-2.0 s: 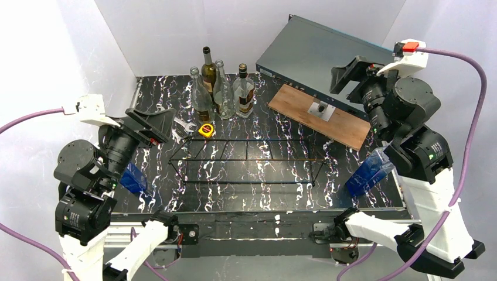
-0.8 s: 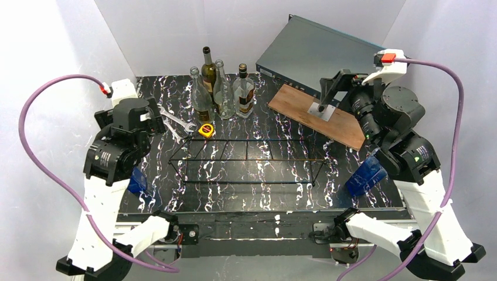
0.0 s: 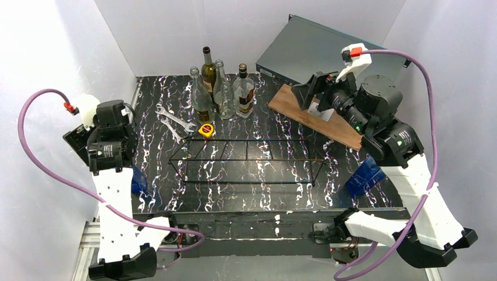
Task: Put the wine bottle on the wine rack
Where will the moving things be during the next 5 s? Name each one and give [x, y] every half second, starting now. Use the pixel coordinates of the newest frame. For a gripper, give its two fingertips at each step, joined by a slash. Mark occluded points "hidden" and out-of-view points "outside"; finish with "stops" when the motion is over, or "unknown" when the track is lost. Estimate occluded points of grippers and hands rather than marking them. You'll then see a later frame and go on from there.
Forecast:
blue square bottle lettered BLU: [122, 172] [122, 172] [122, 172] [122, 172] [122, 172] [113, 141] [145, 92] [184, 79] [206, 90] [227, 100] [236, 112]
robot's left gripper: [80, 166]/[103, 154] [87, 169]/[104, 156] [92, 173]/[104, 162] [95, 170]/[101, 165] [97, 171]/[104, 165] [90, 161]/[97, 155] [76, 123]/[84, 116] [113, 77]/[119, 71] [181, 63]/[188, 61] [220, 77]/[227, 79] [222, 91]/[229, 94]
robot's right gripper: [293, 87]/[319, 81] [290, 88]/[314, 83] [291, 92]/[314, 86] [290, 93]/[314, 87] [290, 96]/[313, 91] [289, 97]/[312, 92] [284, 96]/[307, 91] [279, 96]/[301, 91] [279, 95]/[302, 90] [287, 96]/[311, 92] [289, 99]/[314, 94]

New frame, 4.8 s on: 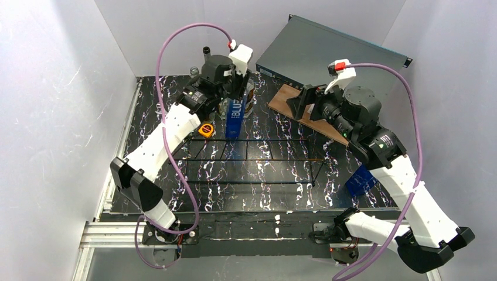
blue square bottle lettered BLU: [236, 109] [236, 115] [233, 112] [233, 128] [234, 139] [235, 144] [235, 147] [236, 148] [237, 149] [239, 148] [241, 146]
yellow tape measure: [206, 130] [206, 130] [206, 130] [206, 130] hidden hidden hidden hidden [212, 127] [214, 127] [216, 126]
robot's left gripper: [221, 97]/[227, 100] [218, 103]/[225, 105] [215, 99]/[222, 101] [214, 113]/[221, 115] [220, 121]/[226, 124] [221, 128]/[228, 131] [222, 131]/[229, 135] [218, 139]/[225, 142] [221, 143]/[227, 146] [224, 150]/[230, 154] [221, 150]/[227, 154]
robot's right gripper: [288, 99]/[313, 94] [289, 101]/[313, 96] [286, 103]/[310, 99] [288, 106]/[311, 102] [286, 113]/[309, 109] [281, 123]/[302, 118] [256, 160]/[269, 146] [256, 165]/[260, 158] [253, 166]/[256, 162] [250, 167]/[252, 163] [250, 167]/[251, 163]

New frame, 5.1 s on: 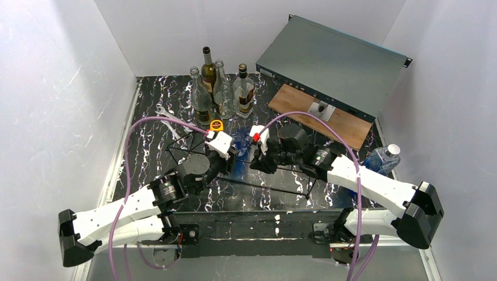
robot's left gripper: [221, 150]/[228, 154] [213, 157]/[229, 167] [205, 157]/[226, 169] [176, 154]/[200, 155] [180, 153]/[202, 155] [173, 165]/[195, 165] [170, 156]/[194, 150] [159, 161]/[179, 149] [165, 162]/[174, 158] [167, 176]/[171, 174] [158, 170]/[178, 158]

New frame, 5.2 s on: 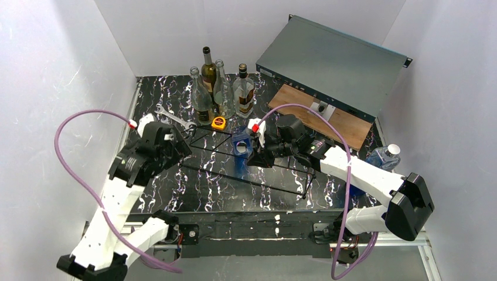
blue square bottle lettered BLU: [241, 144] [241, 144] [240, 144] [237, 145] [232, 147] stops
robot's left gripper: [158, 171]/[179, 160] [158, 167]/[172, 155] [163, 164]/[170, 159] [163, 168]/[169, 164] [165, 172]/[170, 167] [164, 174]/[171, 168] [153, 175]/[171, 161] [156, 154]/[181, 146] [170, 143]/[194, 140] [175, 144]/[199, 141] [179, 144]/[202, 142]
robot's right gripper: [247, 163]/[248, 161] [248, 164]/[250, 158] [250, 166]/[258, 154] [241, 160]/[252, 149] [231, 163]/[241, 153] [229, 161]/[239, 152] [232, 157]/[244, 146] [261, 131]/[283, 118] [318, 117]/[348, 116] [347, 113]/[378, 119] [384, 123]/[412, 139]

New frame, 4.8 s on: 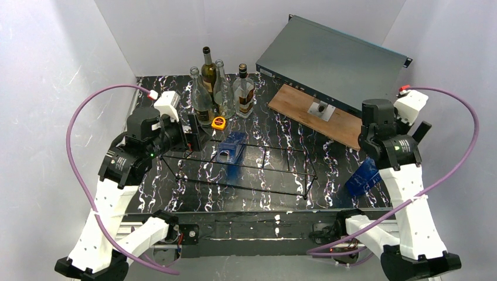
blue square bottle with silver cap: [372, 170] [372, 170] [372, 170] [371, 170] [368, 169] [365, 168] [355, 161] [346, 154] [334, 136] [319, 122] [288, 119]
robot's left gripper: [179, 144]/[202, 142] [180, 144]/[203, 142] [180, 145]/[203, 144] [178, 147]/[202, 145] [177, 147]/[200, 146] [178, 147]/[201, 146] [177, 148]/[201, 147] [176, 150]/[200, 149] [175, 150]/[199, 149] [175, 153]/[199, 151] [171, 154]/[195, 152]
robot's right gripper: [386, 125]/[413, 141] [386, 137]/[409, 154] [387, 141]/[402, 154] [385, 141]/[402, 152] [386, 138]/[396, 144] [379, 134]/[390, 139] [362, 126]/[374, 127] [340, 117]/[350, 115] [330, 98]/[340, 95] [313, 85]/[322, 82] [262, 88]/[270, 83]

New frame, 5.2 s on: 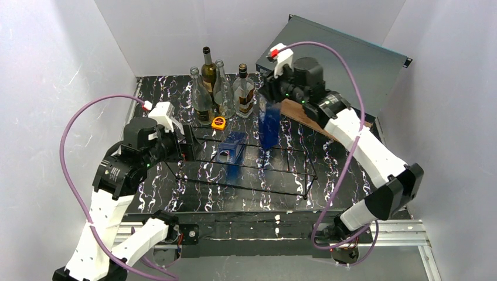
blue square bottle with silver cap: [269, 120] [252, 122] [252, 131] [256, 140] [256, 148] [255, 155] stops
robot's left gripper: [170, 155]/[195, 153] [163, 158]/[188, 156] [165, 161]/[190, 158] [169, 163]/[193, 158] [170, 165]/[193, 160] [171, 165]/[194, 159] [173, 164]/[195, 159] [172, 166]/[195, 160] [172, 166]/[195, 161] [171, 166]/[194, 160] [169, 160]/[193, 154]
robot's right gripper: [260, 88]/[268, 83] [239, 93]/[247, 88] [246, 105]/[256, 102] [254, 112]/[264, 110] [252, 122]/[262, 120] [245, 137]/[256, 133] [241, 146]/[252, 142] [240, 154]/[250, 151] [243, 155]/[253, 151] [236, 161]/[257, 151] [231, 160]/[254, 146]

